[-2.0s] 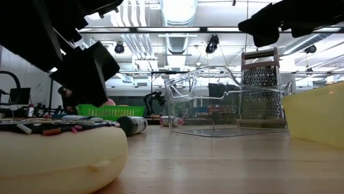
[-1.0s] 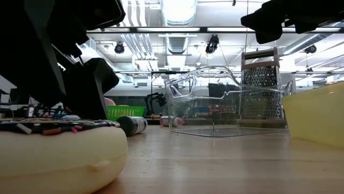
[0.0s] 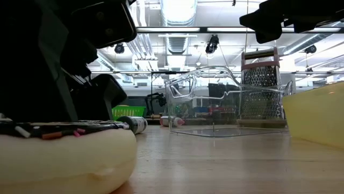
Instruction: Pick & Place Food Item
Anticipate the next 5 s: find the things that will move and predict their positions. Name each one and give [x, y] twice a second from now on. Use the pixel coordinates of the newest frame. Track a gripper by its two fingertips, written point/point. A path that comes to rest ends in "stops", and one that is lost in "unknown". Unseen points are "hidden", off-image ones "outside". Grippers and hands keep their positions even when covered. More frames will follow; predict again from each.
chocolate sprinkled donut: [53, 160] [53, 150] [62, 132] [88, 102] [127, 64] [157, 33] [135, 48] [113, 62] [107, 78] [102, 94] [102, 98]
robot's left gripper: [106, 166]/[56, 165] [73, 174]/[69, 175] [82, 162]/[78, 162] [146, 29]/[144, 27] outside [160, 40]/[160, 39] [139, 51]/[139, 51] [112, 61]/[113, 61] [107, 84]/[107, 84] [100, 98]/[101, 98] [99, 101]/[102, 102]

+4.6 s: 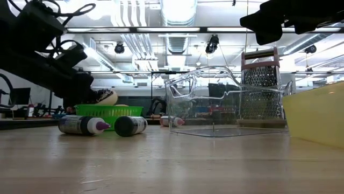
chocolate sprinkled donut: [101, 99] [102, 98] [103, 97] [104, 94] [103, 93] [101, 97] [101, 98] [105, 97] [105, 96] [100, 96] [76, 99]
robot's left gripper: [100, 100]/[100, 100] [99, 101]/[103, 102] [101, 93]/[107, 96] [99, 93]/[105, 94] [96, 91]/[100, 92] [98, 93]/[102, 93] [98, 104]/[101, 105] [106, 93]/[107, 91] [106, 92]/[107, 91] [106, 86]/[108, 84] [107, 80]/[109, 78]
robot's right gripper: [260, 11]/[241, 24] [263, 9]/[243, 22] [263, 9]/[243, 22] [263, 9]/[243, 22] [263, 9]/[243, 22] [264, 8]/[244, 22] stops

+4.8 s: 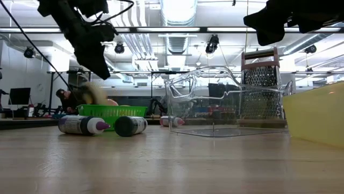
chocolate sprinkled donut: [91, 96] [53, 103] [16, 110] [1, 115] [0, 119] [0, 123] stops
robot's left gripper: [107, 80]/[109, 78] [107, 80]/[109, 78] [85, 88]/[86, 88] [78, 88]/[77, 88] [44, 91]/[42, 89] [7, 99]/[2, 97] outside outside outside outside outside
robot's right gripper: [266, 8]/[245, 23] [266, 8]/[245, 23] [267, 10]/[246, 24] [267, 10]/[246, 24] [267, 11]/[246, 25] [268, 14]/[247, 27] [268, 16]/[247, 29] [273, 21]/[250, 33] [275, 27]/[251, 37] stops

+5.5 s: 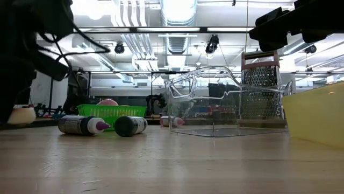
chocolate sprinkled donut: [12, 115] [57, 87] [99, 98] stops
robot's left gripper: [3, 121]/[3, 121] [61, 89]/[61, 89] [99, 102]/[99, 102] [99, 110]/[99, 110] [100, 106]/[100, 107] [101, 106]/[97, 108] [101, 103]/[97, 104] [101, 99]/[95, 97] [103, 89]/[97, 86] [112, 59]/[110, 57] [122, 29]/[119, 24]
robot's right gripper: [275, 26]/[251, 36] [275, 25]/[251, 36] [275, 25]/[251, 36] [274, 25]/[251, 36] [274, 25]/[251, 36] [274, 25]/[251, 36] [275, 26]/[251, 36] [275, 26]/[251, 37] [275, 28]/[252, 38] [275, 28]/[251, 38] [268, 10]/[246, 22]

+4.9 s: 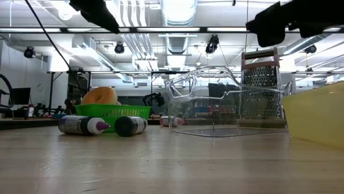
robot's left gripper: [120, 33]/[118, 28] [117, 31]/[112, 25] [106, 28]/[100, 20] [103, 31]/[91, 17] [99, 33]/[82, 20] [95, 29]/[81, 18] [91, 43]/[84, 36] [90, 49]/[87, 43] [90, 50]/[87, 44] [90, 50]/[84, 44] [77, 30]/[52, 14]
robot's right gripper: [270, 17]/[248, 28] outside/[245, 7] outside/[239, 5] [247, 3]/[235, 14] outside outside/[278, 7] [304, 1]/[282, 15] [297, 9]/[278, 22] [297, 9]/[278, 22] [297, 9]/[278, 22] [309, 2]/[285, 17]

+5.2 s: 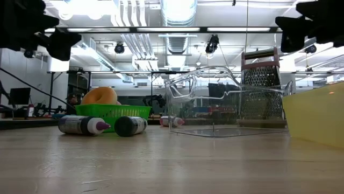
robot's left gripper: [81, 38]/[59, 23] [91, 46]/[77, 35] [91, 49]/[77, 38] [92, 55]/[78, 45] [92, 55]/[78, 45] [91, 58]/[78, 48] [91, 60]/[78, 49] stops
robot's right gripper: [296, 8]/[276, 21] [273, 28]/[260, 39] [283, 23]/[263, 38] [306, 5]/[279, 30] outside/[315, 48] outside outside outside outside outside outside

